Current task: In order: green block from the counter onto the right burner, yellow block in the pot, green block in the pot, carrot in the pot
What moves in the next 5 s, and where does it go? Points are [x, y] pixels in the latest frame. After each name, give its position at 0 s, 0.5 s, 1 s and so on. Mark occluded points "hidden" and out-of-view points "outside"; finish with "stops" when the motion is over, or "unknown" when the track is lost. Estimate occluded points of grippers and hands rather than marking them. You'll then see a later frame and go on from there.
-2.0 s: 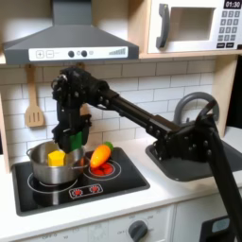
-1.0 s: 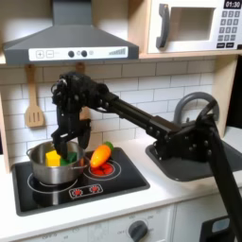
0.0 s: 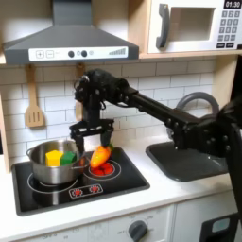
gripper: [91, 144] [99, 144] [99, 142] [98, 142] [94, 143] [95, 143] [101, 144] [103, 139] [102, 144] [102, 151] [101, 159]

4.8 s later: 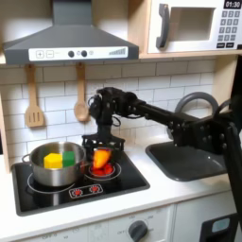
orange toy carrot: [102, 156] [103, 156] [108, 152] [111, 149] [105, 144] [100, 139] [95, 134] [83, 138] [74, 144] [67, 151] [66, 157]
gripper: [102, 157] [101, 158] [103, 157] [112, 150] [112, 147] [100, 140] [94, 135] [81, 136] [73, 147] [62, 154] [66, 153]

